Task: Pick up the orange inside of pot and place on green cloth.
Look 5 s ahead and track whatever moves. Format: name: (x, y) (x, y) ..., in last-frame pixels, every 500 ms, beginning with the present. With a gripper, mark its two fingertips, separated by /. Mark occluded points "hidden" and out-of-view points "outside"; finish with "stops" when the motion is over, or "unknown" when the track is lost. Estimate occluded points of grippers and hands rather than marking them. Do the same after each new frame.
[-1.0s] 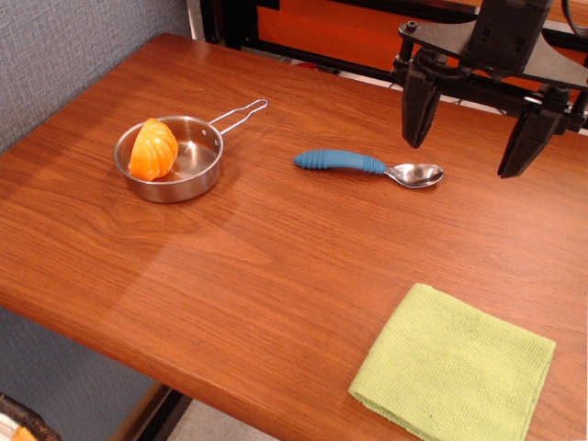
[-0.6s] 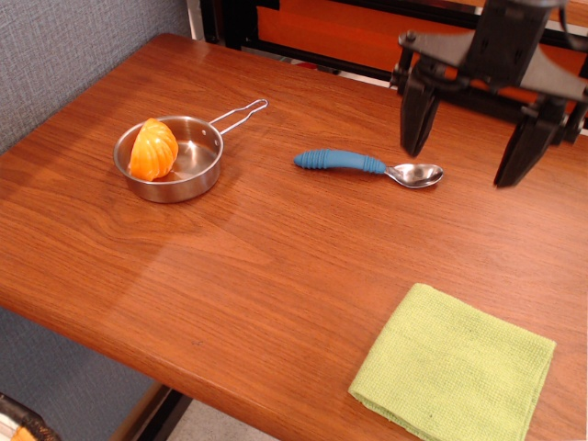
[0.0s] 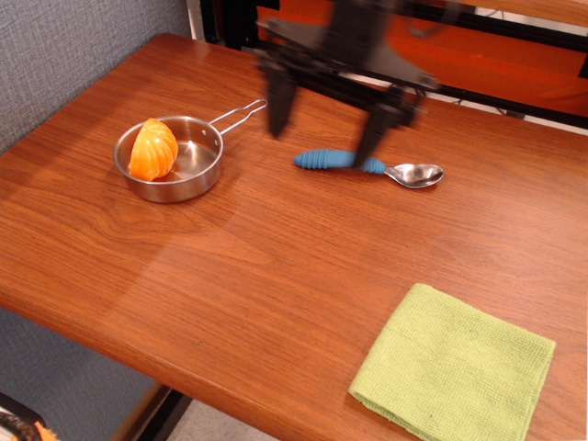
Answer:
black robot gripper: (276, 136)/(356, 168) (159, 102)/(231, 123) (128, 101)/(192, 120) (126, 118)/(187, 134) (131, 129)/(190, 144) (132, 134)/(191, 150) (132, 141)/(191, 157) (133, 148)/(192, 164) (135, 154)/(194, 170) (137, 159)/(195, 175) (142, 163)/(186, 176)

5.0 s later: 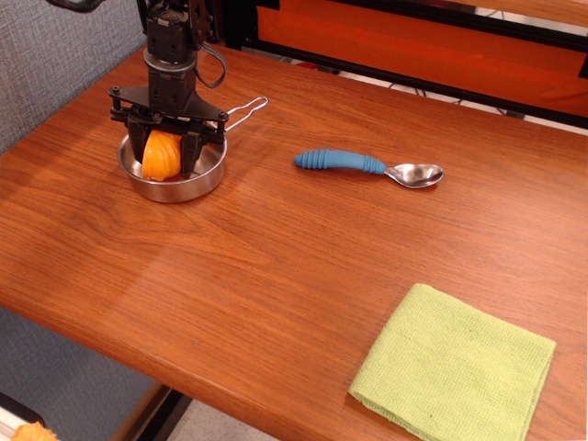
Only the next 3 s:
orange fruit piece: (163, 152) (150, 127) (167, 95) (230, 104) (325, 179) (383, 246) (422, 324)
black robot gripper: (142, 163)/(186, 176) (128, 137)/(174, 148) (142, 105)/(193, 119) (202, 113)/(259, 133) (295, 184)/(355, 212) (352, 247)/(414, 282) (391, 323)/(448, 364)

